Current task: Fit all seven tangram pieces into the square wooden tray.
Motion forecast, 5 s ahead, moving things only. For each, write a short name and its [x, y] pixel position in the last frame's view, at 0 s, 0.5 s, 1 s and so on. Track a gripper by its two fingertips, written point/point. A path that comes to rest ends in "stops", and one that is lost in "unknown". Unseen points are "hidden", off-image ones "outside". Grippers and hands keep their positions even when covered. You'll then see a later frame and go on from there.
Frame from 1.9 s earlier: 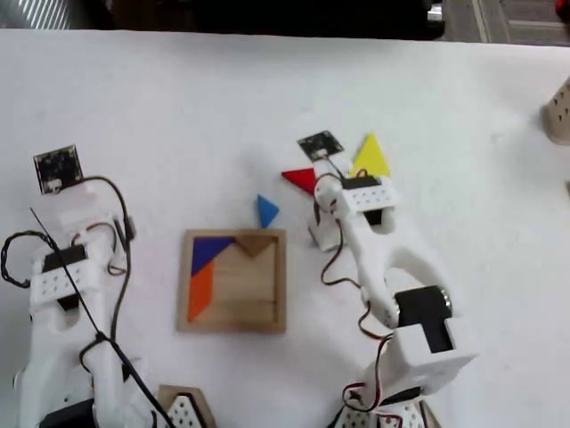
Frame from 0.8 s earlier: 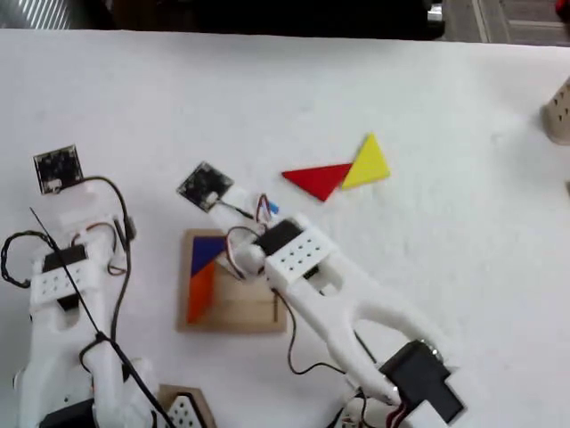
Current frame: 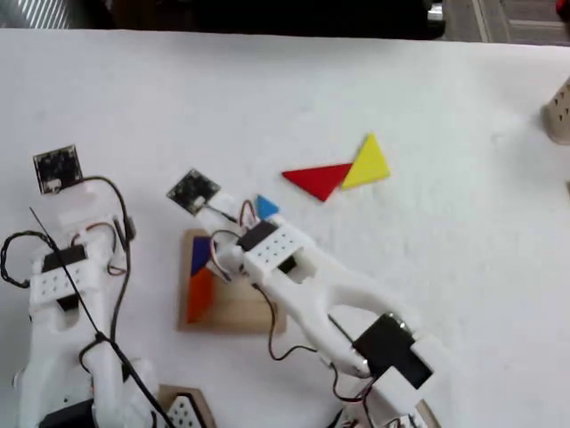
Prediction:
square wooden tray: [232, 281] [232, 281] [232, 281] [232, 281] [232, 281] [232, 281] [232, 281] [232, 281] [232, 281] [232, 281] [265, 278]
purple triangle: [207, 250] [207, 250] [207, 250] [207, 250] [207, 250] [207, 250] [207, 250] [207, 250] [207, 250] [207, 250] [238, 248]
orange parallelogram: [200, 291] [200, 291] [200, 291] [200, 291] [200, 291] [200, 291] [200, 291] [200, 291] [200, 291] [200, 291] [232, 290]
small brown triangle: hidden hidden hidden hidden [254, 243] [254, 243] [254, 243] [254, 243] [254, 243] [254, 243] [286, 242]
green square: hidden hidden hidden [233, 259] [233, 259] [233, 259] [233, 259] [233, 259] [233, 259] [233, 259] [265, 258]
right gripper: [229, 276]/[249, 256] [223, 273]/[243, 252] [230, 269]/[251, 250] [237, 265]/[259, 248] [266, 261]/[289, 244] [274, 270]/[297, 254] [275, 266]/[299, 251] [272, 265]/[296, 251] [268, 265]/[292, 251] [268, 267]/[291, 252] [305, 257]/[320, 251]

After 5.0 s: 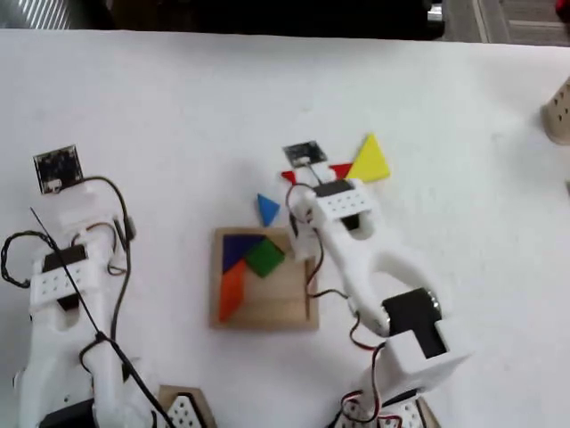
square wooden tray: [265, 278] [313, 278] [347, 277] [356, 276] stops
purple triangle: [238, 248] [284, 249] [317, 248] [326, 247] stops
orange parallelogram: [232, 290] [281, 289] [315, 288] [325, 287] stops
small brown triangle: [286, 242] [332, 241] [364, 240] [373, 239] stops
green square: [265, 258] [312, 258] [345, 256] [354, 255] stops
left gripper: [93, 248]/[103, 246] [93, 248]/[103, 246] [93, 248]/[103, 246] [100, 246]/[111, 244] [141, 238]/[156, 238] [218, 218]/[264, 224] [244, 213]/[285, 213] [246, 209]/[283, 209] [247, 207]/[281, 206] [248, 211]/[276, 209] [250, 212]/[273, 210]
right gripper: [305, 257]/[320, 251] [354, 254]/[367, 249] [386, 251]/[398, 248] [396, 247]/[413, 244] [390, 276]/[421, 274] [388, 313]/[427, 304] [388, 319]/[425, 309] stops

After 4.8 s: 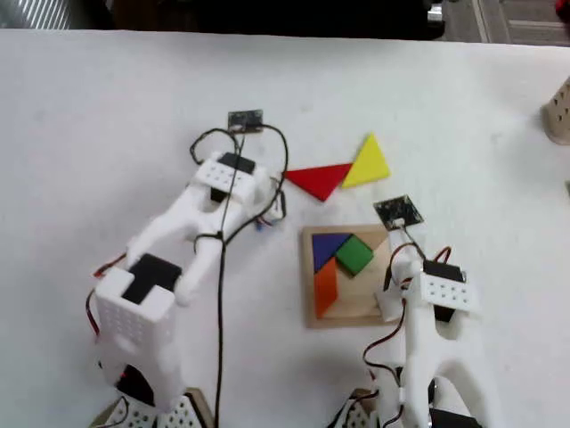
square wooden tray: [356, 276] [356, 276] [356, 276] [356, 276] [356, 276] [357, 276] [357, 276] [358, 277] [364, 279] [370, 281] [372, 282]
purple triangle: [326, 247] [326, 247] [326, 247] [326, 247] [326, 247] [326, 247] [327, 248] [327, 248] [331, 253] [335, 257] [336, 259]
orange parallelogram: [325, 287] [325, 287] [325, 287] [325, 287] [325, 287] [326, 288] [327, 288] [329, 289] [336, 293] [343, 297] [346, 299]
green square: [354, 255] [354, 255] [354, 255] [354, 255] [354, 255] [355, 255] [355, 255] [356, 255] [360, 258] [364, 260] [366, 261]
left gripper: [249, 213]/[273, 211] [252, 208]/[273, 207] [252, 208]/[271, 208] [250, 209]/[268, 209] [249, 213]/[267, 213] [249, 208]/[266, 208] [249, 202]/[266, 203] [251, 199]/[267, 200] [272, 227]/[287, 232] [293, 255]/[307, 263] [317, 280]/[329, 291]
right gripper: [388, 319]/[425, 309] [388, 319]/[425, 309] [388, 319]/[425, 309] [388, 319]/[425, 309] [388, 319]/[425, 309] [389, 319]/[426, 308] [390, 318]/[427, 308] [392, 317]/[428, 308] [400, 313]/[435, 305] [409, 310]/[443, 303] [435, 320]/[468, 318]

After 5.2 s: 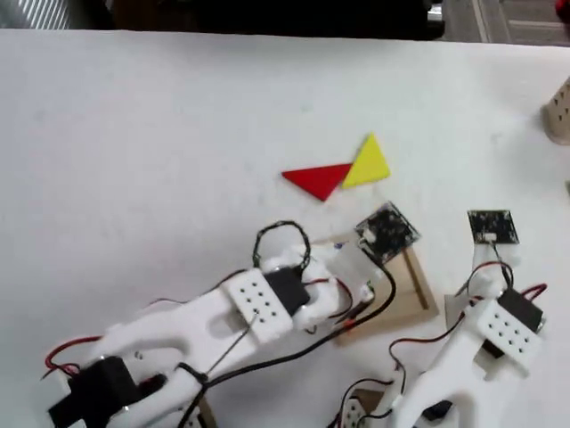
left gripper: [328, 291]/[338, 303] [352, 274]/[363, 284] [345, 267]/[368, 279] [340, 266]/[366, 278] [334, 269]/[352, 279] [334, 275]/[343, 280] [351, 286]/[359, 292] [358, 285]/[366, 292] [358, 282]/[366, 288] [359, 279]/[367, 285] [359, 276]/[367, 282]
right gripper: [451, 328]/[483, 328] [452, 337]/[483, 337] [449, 339]/[481, 339] [448, 340]/[480, 340] [448, 340]/[480, 340] [448, 340]/[480, 340] [443, 341]/[475, 340] [436, 345]/[468, 343] stops

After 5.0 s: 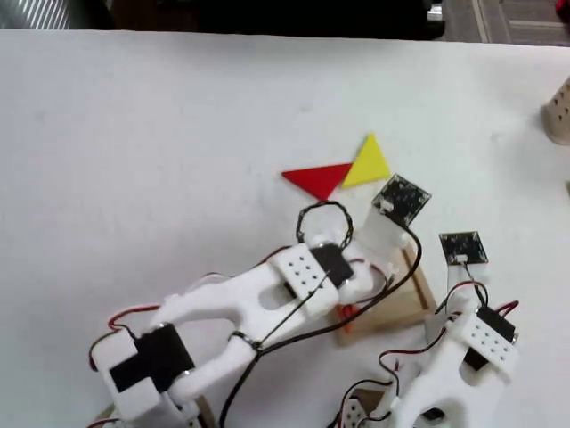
square wooden tray: [372, 282] [372, 282] [372, 282] [372, 282] [372, 282] [372, 282] [372, 282] [372, 282] [372, 282] [372, 282] [354, 280]
purple triangle: hidden [337, 259] hidden hidden hidden hidden hidden [337, 259] [337, 259] [337, 259] [322, 254]
orange parallelogram: [346, 299] hidden hidden hidden [346, 299] [346, 299] [346, 299] [346, 299] [346, 299] [346, 299] [327, 295]
green square: hidden [367, 259] [367, 259] [367, 259] [367, 259] [367, 259] [367, 259] [367, 259] [367, 259] [367, 259] [354, 257]
small blue triangle: hidden [359, 281] [359, 281] [359, 281] [359, 281] [359, 281] [359, 281] [359, 281] [359, 281] [359, 281] [343, 278]
left gripper: [359, 276]/[367, 282] [366, 310]/[373, 317] [357, 305]/[363, 312] [343, 290]/[349, 297] [330, 274]/[336, 282] [280, 268]/[287, 274] [221, 264]/[228, 268] [161, 260]/[170, 262] [150, 259]/[159, 260] stops
right gripper: [432, 346]/[464, 343] [432, 346]/[464, 343] [432, 346]/[464, 343] [431, 346]/[463, 343] [431, 346]/[463, 343] [430, 329]/[460, 325] [429, 308]/[456, 303] [428, 287]/[451, 281] [420, 288]/[442, 281] [411, 294]/[431, 287] [400, 284]/[414, 281]

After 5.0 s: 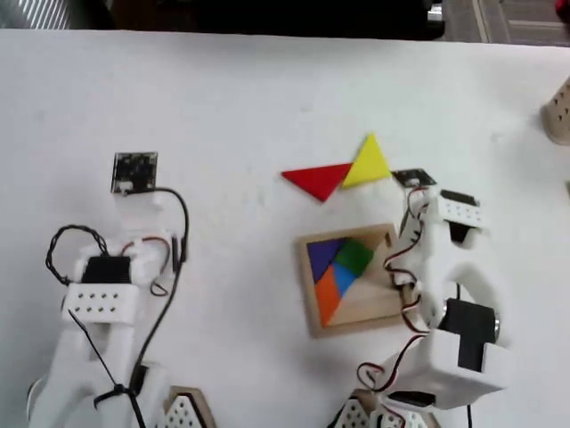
square wooden tray: [354, 280] [323, 275] stops
purple triangle: [322, 254] [293, 246] stops
orange parallelogram: [327, 295] [291, 288] stops
small brown triangle: [370, 240] [341, 236] stops
green square: [354, 257] [324, 252] stops
small blue triangle: [343, 278] [310, 274] stops
large red triangle: [319, 179] [319, 179] [319, 179] [319, 179] [319, 179] [314, 185] [304, 197] [296, 206] [287, 209] [265, 213] [247, 215]
right gripper: [400, 284]/[414, 281] [368, 287]/[381, 284] [373, 275]/[389, 270] [381, 218]/[410, 209] [345, 178]/[376, 174] [330, 172]/[358, 169] [319, 185]/[343, 181] [315, 199]/[336, 194] [311, 210]/[331, 206] [292, 217]/[312, 212] [292, 233]/[312, 226]

